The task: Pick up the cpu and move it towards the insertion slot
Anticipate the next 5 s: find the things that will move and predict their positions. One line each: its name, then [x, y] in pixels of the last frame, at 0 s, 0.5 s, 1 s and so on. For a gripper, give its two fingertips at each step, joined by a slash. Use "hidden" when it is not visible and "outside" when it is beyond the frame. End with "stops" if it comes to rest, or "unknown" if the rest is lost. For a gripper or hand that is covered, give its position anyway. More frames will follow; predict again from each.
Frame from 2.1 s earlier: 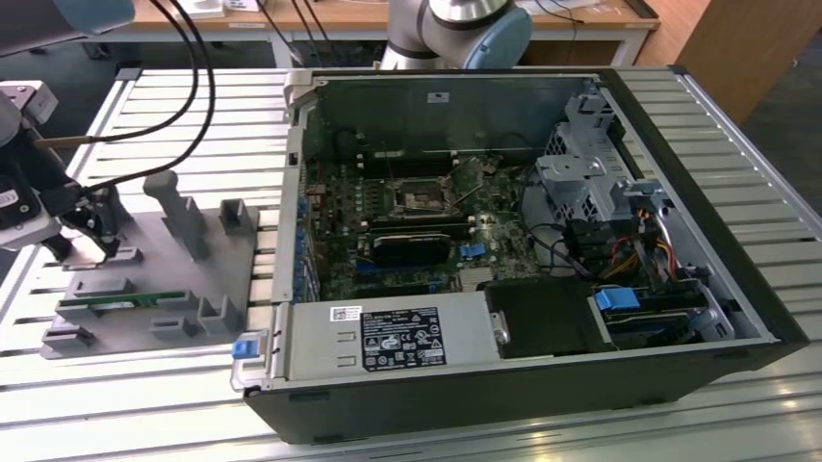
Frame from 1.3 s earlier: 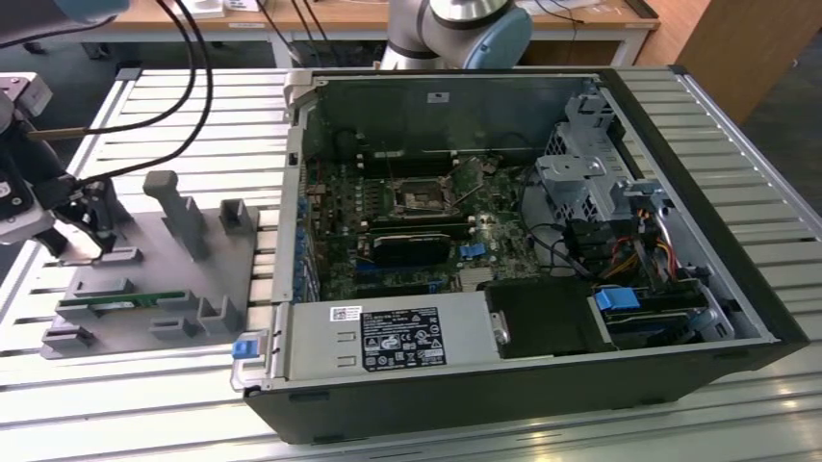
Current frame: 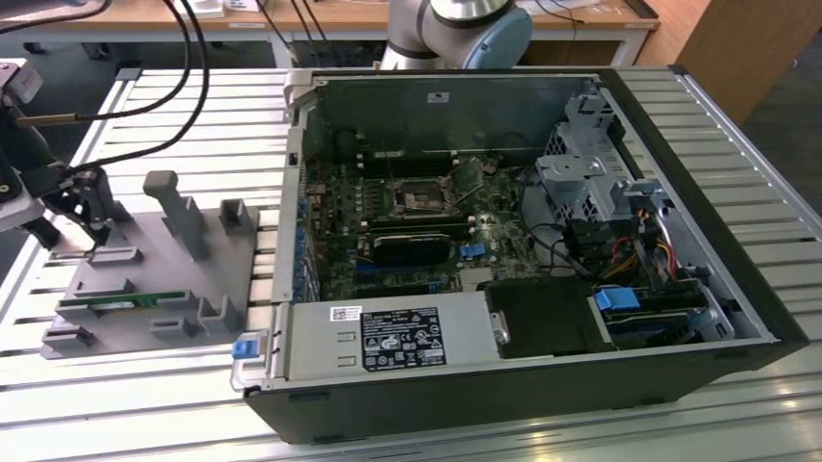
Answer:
silver square CPU: [73, 241] [70, 239] [67, 237] [65, 235] [64, 233] [63, 231] [62, 230] [60, 228] stops
gripper: [99, 239]/[56, 241] [97, 236]/[53, 239] [94, 233]/[51, 236] [93, 231]/[49, 234] [92, 230]/[48, 232] [90, 228]/[46, 231] [89, 227]/[45, 230] [88, 225]/[44, 228] stops

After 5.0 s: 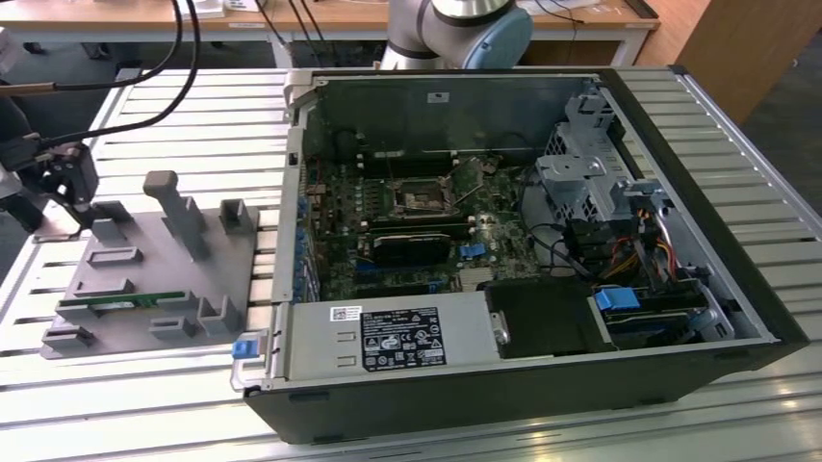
silver square CPU: [57, 225] [54, 222] [51, 219] [49, 216] [45, 211] [42, 207] [39, 203] [35, 199] [31, 194] [26, 188] [22, 182]
gripper: [85, 222]/[39, 224] [82, 219]/[37, 221] [80, 216]/[34, 218] [77, 212]/[30, 215] [73, 209]/[27, 211] [70, 204]/[23, 207] [68, 202]/[21, 204] [66, 198]/[17, 200] [61, 192]/[12, 194] [57, 186]/[7, 188] [52, 180]/[2, 182]

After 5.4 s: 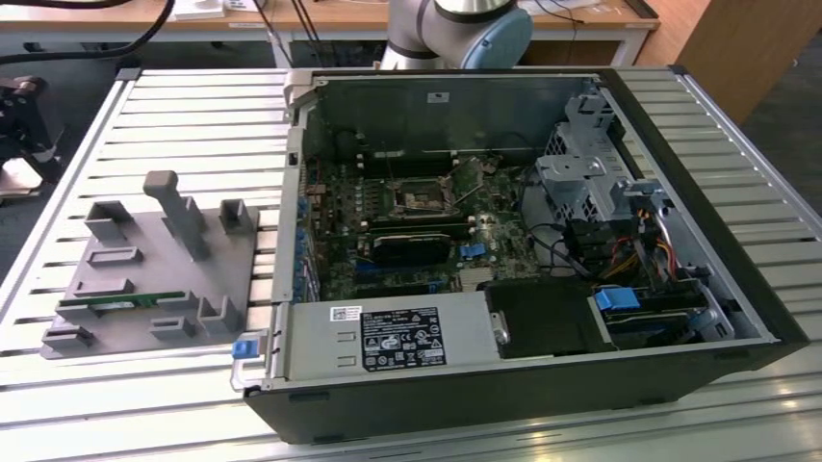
silver square CPU: [18, 177] [13, 171] [6, 162] [2, 154] [0, 145] hidden [0, 128] [1, 127] [2, 126] [8, 126] [13, 126]
gripper: [48, 174]/outside [43, 169]/outside [37, 162]/outside [29, 151]/outside [20, 139]/outside [10, 127]/outside [16, 125]/outside [23, 125]/outside [36, 125]/outside [43, 124]/outside [48, 124]/outside

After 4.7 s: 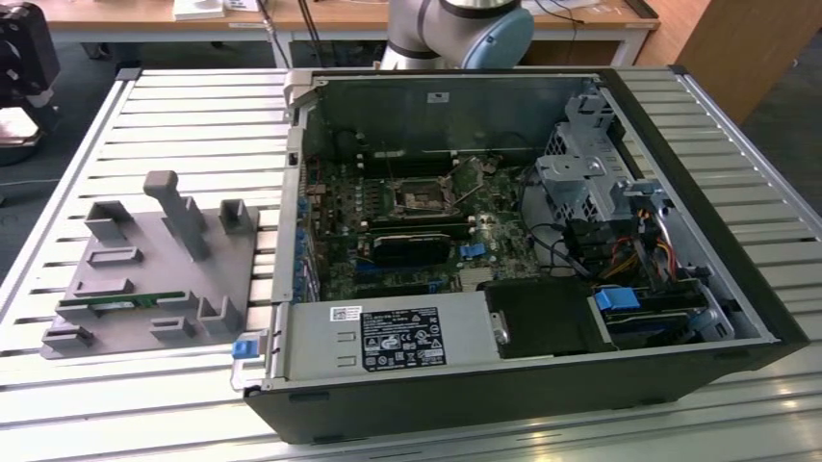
silver square CPU: [10, 126] [15, 126] [20, 126] [25, 126] [31, 125] [37, 125] [43, 125] [50, 124] [59, 124] [67, 124] [76, 124]
gripper: [45, 124]/outside [49, 124]/outside [53, 124]/outside [59, 124]/[2, 126] [65, 124]/[9, 125] [71, 123]/[15, 125] [78, 123]/[22, 125] [86, 123]/[30, 125] [94, 123]/[39, 125] [102, 123]/[47, 125] [109, 122]/[55, 124]

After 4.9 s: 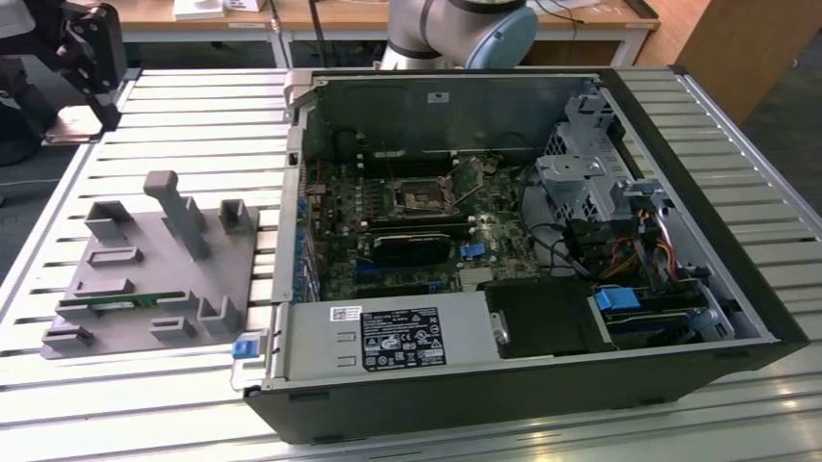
silver square CPU: [74, 124] [82, 124] [89, 124] [96, 123] [103, 123] [111, 123] [121, 123] [135, 122] [146, 122] [156, 122] [167, 121]
gripper: [108, 122]/[53, 124] [115, 122]/[61, 124] [122, 122]/[68, 124] [129, 122]/[75, 124] [135, 122]/[81, 124] [142, 122]/[88, 123] [155, 121]/[101, 123] [169, 120]/[115, 122] [179, 120]/[126, 122] [189, 120]/[136, 122] [199, 120]/[146, 121]

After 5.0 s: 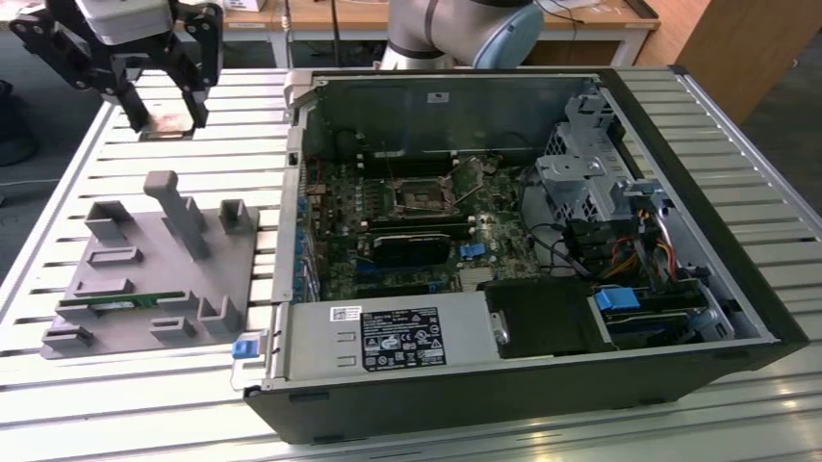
silver square CPU: [167, 121] [177, 121] [188, 120] [194, 120] [202, 119] [211, 119] [219, 118] [227, 118] [235, 117] [244, 115] [250, 114]
gripper: [199, 120]/[146, 121] [209, 119]/[157, 121] [218, 119]/[166, 121] [224, 119]/[172, 120] [231, 118]/[180, 120] [239, 118]/[188, 119] [248, 117]/[197, 119] [256, 117]/[206, 118] [264, 116]/[214, 118] [272, 116]/[222, 117] [279, 114]/[229, 115]

